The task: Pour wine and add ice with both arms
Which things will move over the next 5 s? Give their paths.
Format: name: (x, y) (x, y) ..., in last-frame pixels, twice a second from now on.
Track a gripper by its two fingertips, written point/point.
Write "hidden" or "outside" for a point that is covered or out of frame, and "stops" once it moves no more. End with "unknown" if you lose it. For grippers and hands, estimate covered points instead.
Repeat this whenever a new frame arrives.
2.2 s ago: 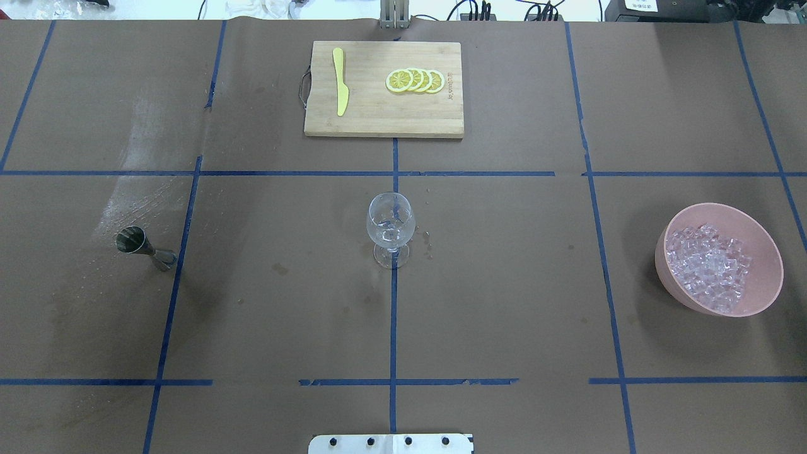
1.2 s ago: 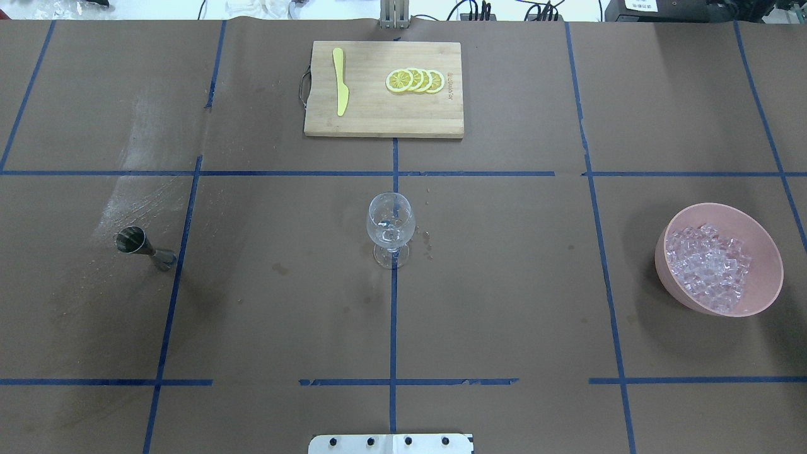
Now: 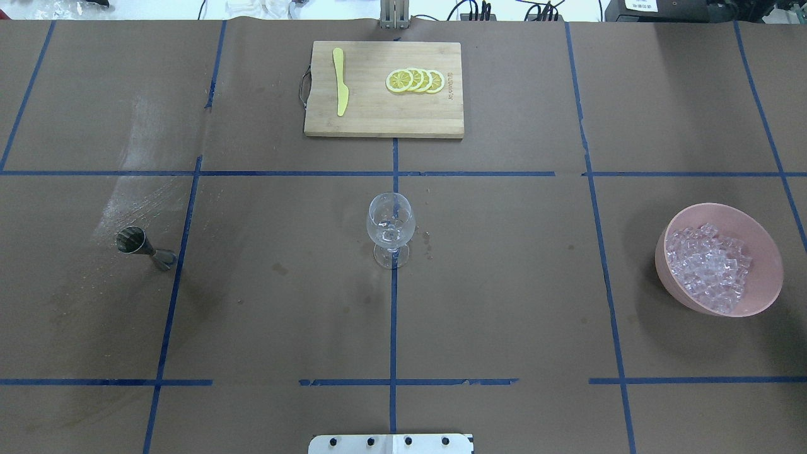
robot's left gripper: outside (48, 86)/(101, 102) (66, 152)/(121, 159) (87, 202)/(141, 203) (103, 223)/(155, 223) (115, 237)/(165, 237) (127, 246)/(166, 247) (139, 246)/(159, 246) (139, 248)/(159, 248) (143, 249)/(161, 250) (149, 248)/(160, 249)

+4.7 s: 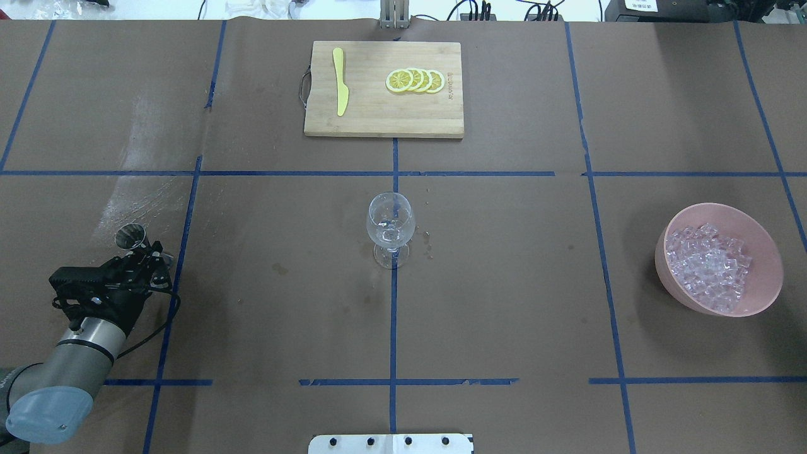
steel jigger: (145, 246) (152, 238) (158, 230) (182, 218) (232, 204) (294, 192) (323, 192) (336, 190) (338, 184) (334, 177) (332, 170)
robot's left gripper: (146, 249)/(160, 250) (150, 246)/(161, 247) (161, 233)/(173, 235) (181, 210)/(194, 215) (238, 195)/(251, 201) (289, 186)/(300, 193) (315, 186)/(325, 194) (329, 183)/(337, 193) (332, 175)/(338, 186) (330, 165)/(334, 176) (329, 157)/(331, 167)

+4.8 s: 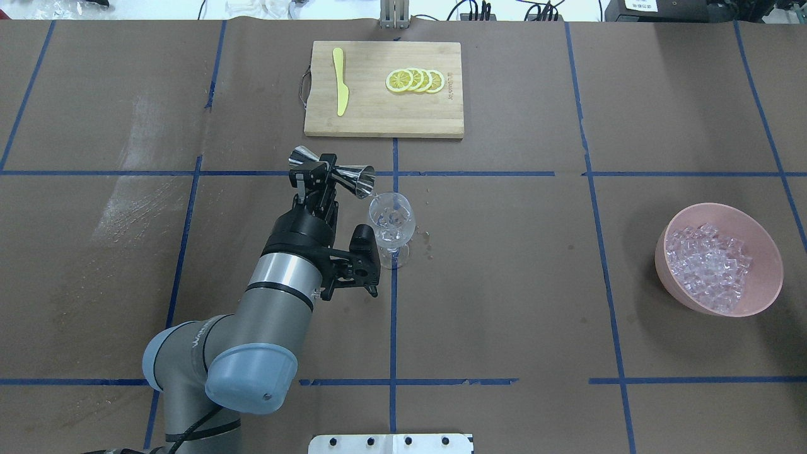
steel jigger: (333, 172) (331, 166) (334, 164) (336, 161) (329, 154) (325, 165) (307, 166) (278, 160) (193, 181) (158, 186) (154, 204)
robot's left gripper: (329, 159)/(332, 170) (328, 152)/(329, 163) (335, 152)/(335, 162) (335, 146)/(336, 157) (325, 140)/(329, 151) (319, 158)/(328, 169) (300, 156)/(312, 166) (260, 173)/(272, 179) (198, 186)/(210, 188) (162, 187)/(174, 188) (162, 208)/(174, 209)

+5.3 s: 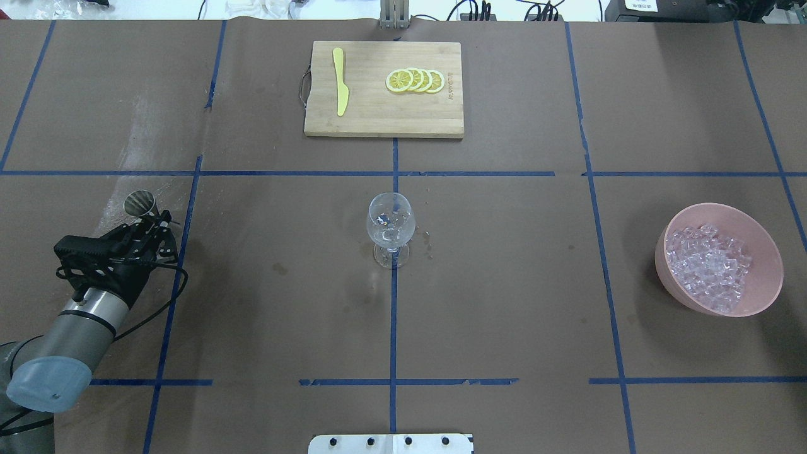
steel jigger: (153, 213) (144, 230) (148, 238) (150, 243) stops
robot's left gripper: (155, 218)/(166, 219) (149, 235)/(160, 236) (154, 245)/(165, 246) (143, 246)/(168, 249) (122, 240)/(171, 244) (104, 220)/(156, 224) (86, 186)/(140, 198) (38, 121)/(93, 146) outside outside outside
robot's right gripper: outside outside outside outside outside outside outside outside outside outside (805, 172)/outside

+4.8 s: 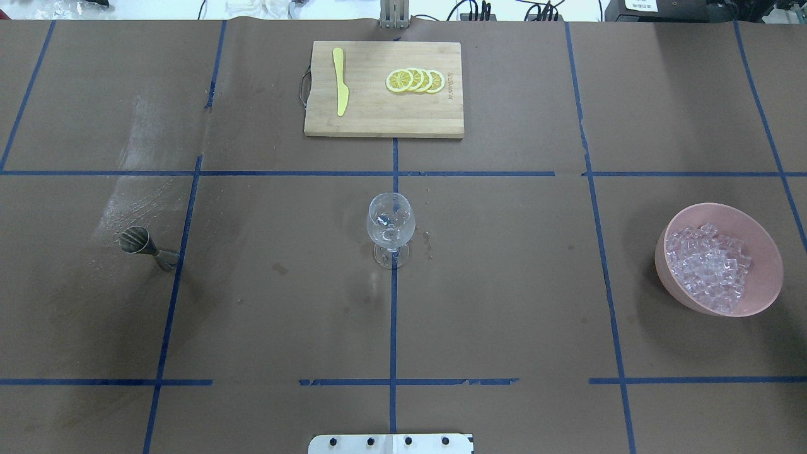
clear ice cube: (707, 266) (707, 266) (707, 266) (707, 266) (707, 266) (707, 266) (699, 258) (662, 231) (556, 204) (440, 202) (393, 206)
robot's right gripper: outside (744, 193)/(789, 184) (704, 241)/(745, 231) (701, 261)/(738, 251) (699, 265)/(730, 256) (700, 267)/(722, 261) (702, 263)/(712, 259) (660, 231)/(670, 228) (557, 201)/(569, 199) (431, 202)/(446, 202) (381, 194)/(396, 193)

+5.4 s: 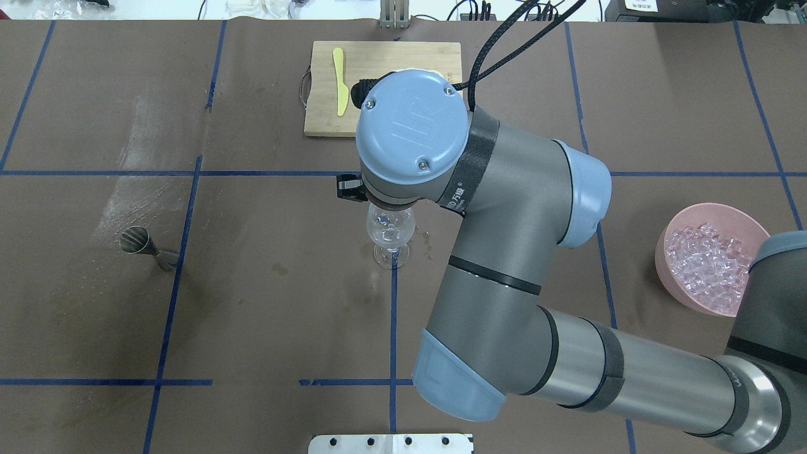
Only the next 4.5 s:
clear ice cube: (388, 209) (389, 216) (389, 224) stops
robot's right gripper: (379, 199)/(393, 198) (379, 207)/(394, 206) (361, 209)/(414, 206) (403, 179)/(462, 176) (562, 125)/(615, 113) (738, 126)/(786, 107) outside outside outside outside

